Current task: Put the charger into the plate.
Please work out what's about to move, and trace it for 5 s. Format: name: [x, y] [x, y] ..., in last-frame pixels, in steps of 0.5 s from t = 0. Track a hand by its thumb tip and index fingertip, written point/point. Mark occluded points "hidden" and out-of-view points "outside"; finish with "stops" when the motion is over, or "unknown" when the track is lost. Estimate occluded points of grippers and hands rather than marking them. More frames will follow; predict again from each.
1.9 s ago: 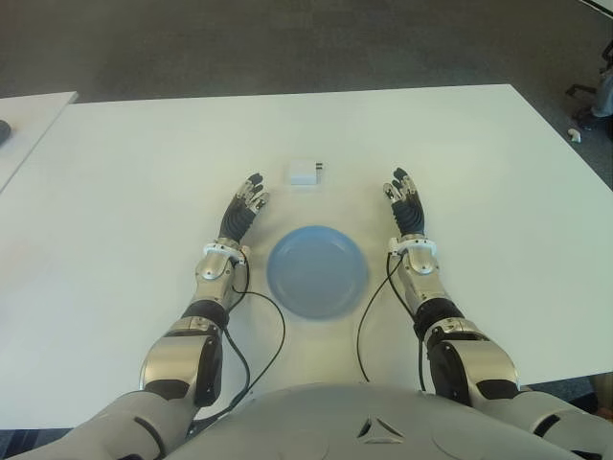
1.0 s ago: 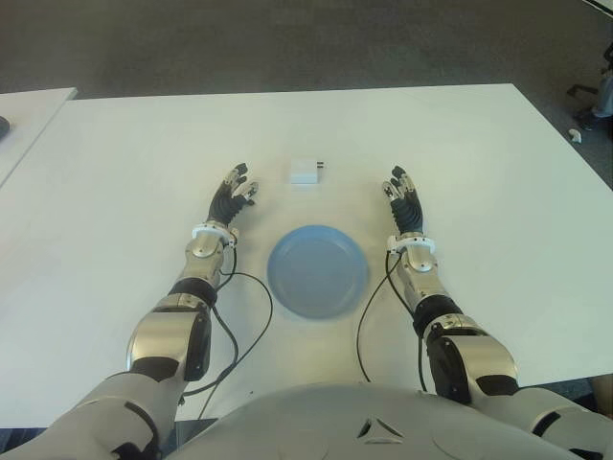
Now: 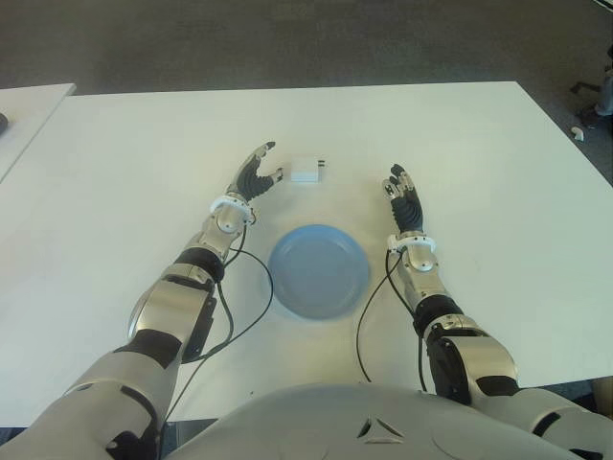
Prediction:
white charger: [306, 172] [306, 172] [306, 172] [306, 172] [306, 172] [306, 172] [306, 172] [306, 172] [291, 173] [267, 176] [246, 179]
left robot hand: [282, 171]/[274, 143] [300, 186]/[298, 148] [314, 199]/[318, 156] [322, 211]/[329, 169] [330, 215]/[334, 175] [336, 207]/[334, 169] [339, 192]/[332, 161] [337, 185]/[330, 158] [319, 188]/[315, 162] [290, 193]/[290, 168] [264, 201]/[269, 174]

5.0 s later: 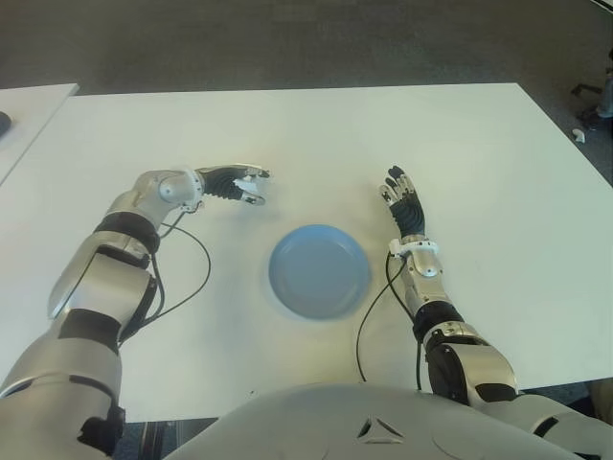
white charger: [246, 179] [242, 188] [245, 201] [247, 215] [247, 223] stops
left robot hand: [264, 201]/[269, 174] [256, 206]/[266, 182] [249, 218]/[264, 194] [240, 231]/[263, 209] [233, 242]/[261, 220] [232, 249]/[261, 226] [238, 243]/[268, 215] [241, 240]/[271, 210] [242, 241]/[271, 211] [248, 222]/[264, 196] [247, 204]/[247, 176]

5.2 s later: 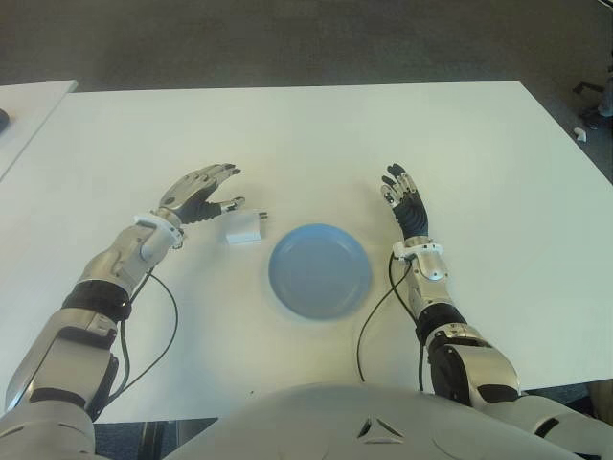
left robot hand: [244, 200]/[239, 171] [245, 217]/[242, 180] [250, 223]/[248, 186] [254, 227]/[254, 188] [254, 228]/[255, 189] [252, 228]/[255, 190] [248, 232]/[253, 195] [243, 241]/[248, 204] [245, 244]/[249, 206] [249, 247]/[250, 207] [252, 249]/[251, 208]

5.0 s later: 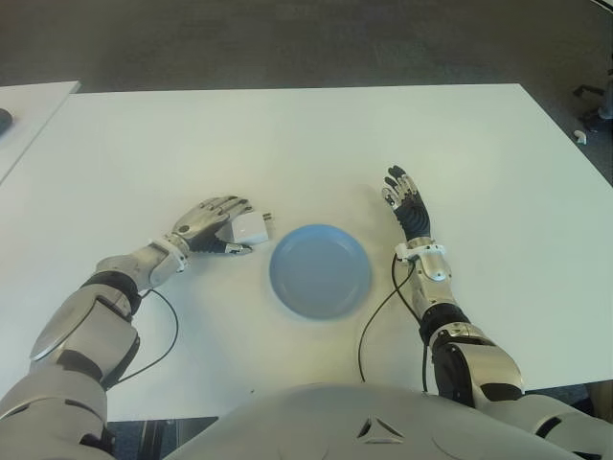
white charger: [250, 228] [253, 223] [255, 215] [253, 212] [252, 215] [252, 214] [254, 202] [262, 189] [279, 194] [293, 202] [299, 217]
left robot hand: [252, 249]/[251, 208] [253, 244]/[249, 205] [255, 232]/[243, 197] [255, 229]/[239, 195] [253, 233]/[239, 198] [252, 231]/[238, 196] [258, 218]/[240, 182] [276, 205]/[259, 168] [287, 210]/[273, 170] [297, 221]/[288, 177] [301, 234]/[300, 185]

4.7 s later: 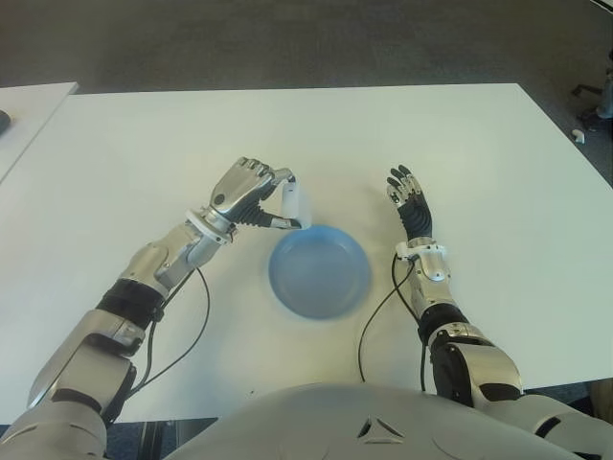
white charger: [297, 205] [301, 225] [304, 244] [307, 258] stops
left robot hand: [301, 225]/[292, 179] [300, 240]/[305, 189] [300, 256]/[317, 198] [302, 263]/[322, 205] [303, 260]/[321, 201] [293, 222]/[298, 164] [272, 167]/[258, 117] [249, 166]/[229, 137] [238, 183]/[221, 167] [238, 186]/[224, 170] [246, 191]/[232, 173]

